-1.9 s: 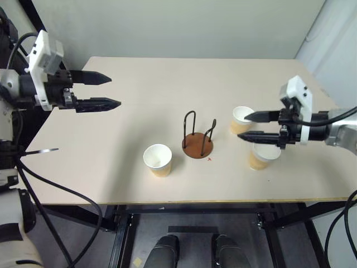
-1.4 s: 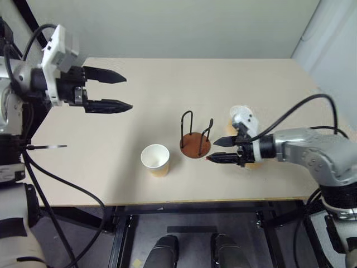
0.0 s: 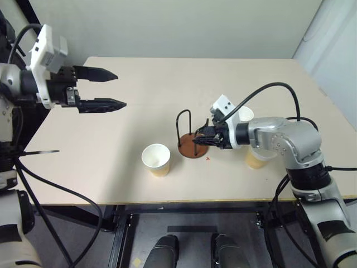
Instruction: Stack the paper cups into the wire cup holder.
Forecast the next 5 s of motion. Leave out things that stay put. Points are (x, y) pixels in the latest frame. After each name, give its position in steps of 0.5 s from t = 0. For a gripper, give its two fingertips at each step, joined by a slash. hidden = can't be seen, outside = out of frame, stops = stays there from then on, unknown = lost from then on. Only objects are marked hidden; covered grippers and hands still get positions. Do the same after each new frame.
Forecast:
wire cup holder with wooden base: (193, 137) (190, 140) (198, 145) (208, 154) stops
tan and white paper cup: (261, 154) (259, 153) (259, 153) (259, 153) (259, 153) (259, 153) (259, 153) (259, 153) (259, 153) (259, 153) (267, 130)
left gripper: (118, 78)/(127, 104) (117, 78)/(126, 105) (120, 83)/(127, 109) (127, 94)/(132, 119) (128, 94)/(133, 119) (130, 94)/(134, 119) (130, 93)/(135, 118) (132, 89)/(136, 115) (133, 87)/(137, 114) (136, 87)/(138, 117) (135, 87)/(137, 117)
right gripper: (196, 132)/(192, 140) (192, 139)/(190, 143) (203, 142)/(200, 147) (215, 150)/(214, 155) (218, 149)/(218, 161) (221, 148)/(222, 168) (246, 127)/(247, 151) (258, 128)/(260, 152) (259, 139)/(265, 163) (259, 153)/(263, 169) (268, 136)/(266, 144)

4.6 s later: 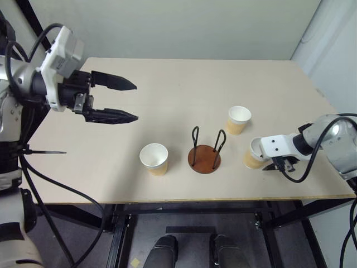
tan and white paper cup: (259, 153) (269, 125) (226, 109) (215, 117) (215, 131) (209, 142) (207, 145) stops
tan and white paper cup: (154, 160) (154, 160) (152, 160) (152, 160) (152, 160) (150, 160) (148, 161) (147, 162) (147, 162) (146, 160) (142, 152)
left gripper: (137, 88)/(139, 118) (135, 87)/(137, 117) (138, 88)/(140, 118) (136, 89)/(138, 119) (136, 89)/(138, 119) (139, 105)/(138, 136) (143, 127)/(138, 159) (144, 145)/(137, 176) (148, 153)/(140, 182) (148, 158)/(142, 181) (142, 160)/(146, 166)
right gripper: (259, 156)/(262, 170) (271, 131)/(267, 137) (232, 114)/(227, 126) (221, 123)/(218, 133) (220, 137)/(219, 145) (212, 124)/(217, 142) (211, 106)/(218, 133) (214, 92)/(223, 124) (216, 89)/(224, 122) (218, 89)/(225, 121) (228, 96)/(233, 124)

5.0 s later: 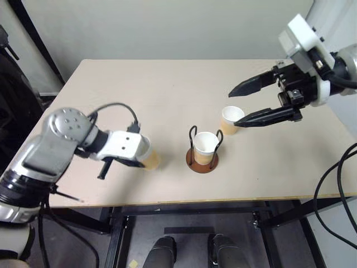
wire cup holder with wooden base: (204, 151) (204, 151) (208, 152) (210, 152) (211, 152) (213, 152) (214, 152) (212, 152) (210, 152) (206, 151) (206, 151)
tan and white paper cup: (206, 147) (206, 147) (210, 148) (212, 148) (214, 148) (215, 149) (216, 149) (214, 149) (212, 148) (208, 147) (208, 147)
tan and white paper cup: (142, 152) (162, 88) (200, 105) (206, 115) (211, 121) (214, 129) (218, 144) (214, 144) (212, 144) (209, 143) (209, 143)
tan and white paper cup: (231, 120) (231, 120) (237, 121) (239, 121) (241, 121) (243, 121) (245, 122) (243, 122) (242, 121) (238, 120) (238, 119)
left gripper: (142, 160)/(146, 166) (160, 99)/(167, 108) (196, 111)/(200, 121) (204, 120)/(205, 131) (209, 125)/(209, 136) (214, 131)/(211, 142) (222, 140)/(213, 151) (199, 93)/(192, 118) (157, 76)/(156, 106) (143, 89)/(143, 118) (140, 88)/(141, 118)
right gripper: (228, 96)/(233, 124) (242, 100)/(244, 126) (249, 106)/(249, 131) (252, 103)/(250, 129) (252, 102)/(249, 129) (252, 102)/(249, 129) (254, 103)/(250, 130) (247, 98)/(244, 124) (241, 99)/(239, 127) (242, 113)/(245, 136) (241, 120)/(243, 135)

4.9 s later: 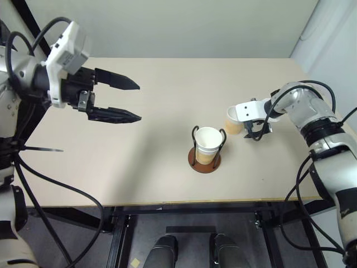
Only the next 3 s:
tan and white paper cup: (238, 120) (239, 114) (230, 92) (210, 118) (213, 126) (207, 138) (211, 141)
left gripper: (140, 88)/(142, 118) (139, 89)/(140, 119) (144, 92)/(145, 121) (150, 93)/(150, 122) (150, 92)/(150, 121) (146, 91)/(148, 119) (133, 80)/(142, 104)
right gripper: (240, 121)/(244, 137) (241, 116)/(241, 125) (237, 98)/(233, 106) (217, 125)/(216, 132) (220, 132)/(219, 139) (209, 128)/(213, 138) (235, 80)/(233, 93)

